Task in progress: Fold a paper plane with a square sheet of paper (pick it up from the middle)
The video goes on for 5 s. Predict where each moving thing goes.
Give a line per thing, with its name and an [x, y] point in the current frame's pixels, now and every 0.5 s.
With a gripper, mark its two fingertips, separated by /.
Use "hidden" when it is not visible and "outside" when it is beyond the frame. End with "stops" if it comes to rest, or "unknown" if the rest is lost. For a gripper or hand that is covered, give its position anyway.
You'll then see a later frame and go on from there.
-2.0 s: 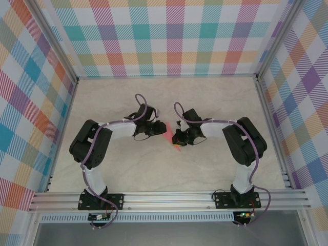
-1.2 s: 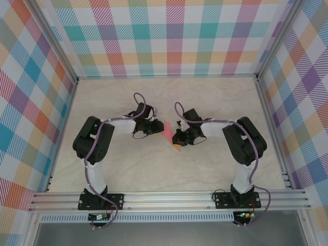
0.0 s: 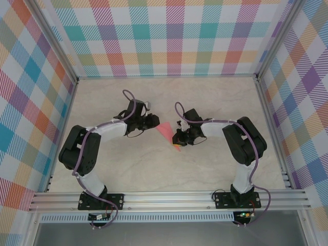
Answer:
robot's left gripper: [157, 123]/[159, 122] [165, 133]/[167, 133] [165, 133]/[167, 132] [165, 133]/[167, 132] [164, 133]/[166, 132] [164, 133]/[166, 132] [164, 133]/[166, 132] [164, 132]/[167, 131] [159, 128]/[161, 127] [153, 126]/[157, 125] [144, 121]/[153, 118]
robot's right gripper: [173, 144]/[173, 144] [173, 144]/[173, 144] [171, 142]/[171, 142] [170, 142]/[170, 142] [174, 146]/[174, 146] [178, 152]/[179, 152] [177, 145]/[177, 145] [174, 145]/[174, 145] [175, 145]/[175, 145] [174, 145]/[175, 145] [173, 129]/[183, 131]

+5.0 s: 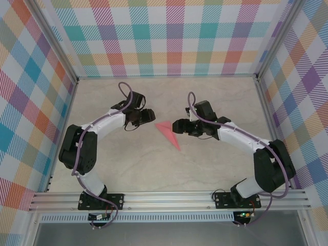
pink folded paper: [168, 132] [168, 132] [168, 132] [168, 133] [169, 134] [175, 131] [179, 133] [176, 139] stops
robot's left gripper: [145, 121]/[153, 118] [158, 130]/[170, 129] [164, 132]/[172, 131] [161, 137]/[166, 136] [161, 135]/[164, 135] [166, 127]/[166, 127] [176, 131]/[176, 131] [169, 138]/[169, 138] stops
robot's right gripper: [173, 129]/[183, 131] [191, 132]/[208, 136] [192, 132]/[209, 136] [192, 132]/[209, 136] [192, 132]/[208, 137] [189, 132]/[204, 137] [187, 132]/[198, 136] [175, 138]/[182, 140] [173, 142]/[182, 143] [172, 141]/[181, 141] [170, 145]/[178, 145]

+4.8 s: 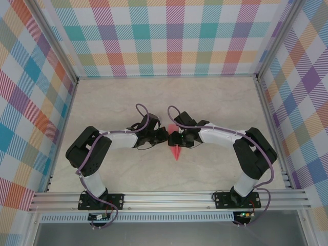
pink folded paper: [175, 139] [175, 139] [178, 138] [180, 137] [180, 137] [176, 129] [172, 122] stops
robot's left gripper: [168, 137]/[168, 137] [168, 137]/[168, 137] [154, 135]/[163, 132] [131, 137]/[148, 132] [128, 139]/[145, 133] [125, 140]/[142, 134] [123, 140]/[140, 134] [120, 140]/[137, 133] [97, 125]/[114, 116] [93, 131]/[110, 125] [102, 124]/[119, 122]
robot's right gripper: [170, 144]/[179, 144] [174, 147]/[178, 148] [180, 145]/[180, 145] [180, 144]/[181, 145] [179, 144]/[181, 144] [175, 134]/[176, 134] [171, 131]/[173, 130] [168, 128]/[176, 128] [199, 103]/[219, 106] [230, 126]/[248, 132] [222, 117]/[240, 120]

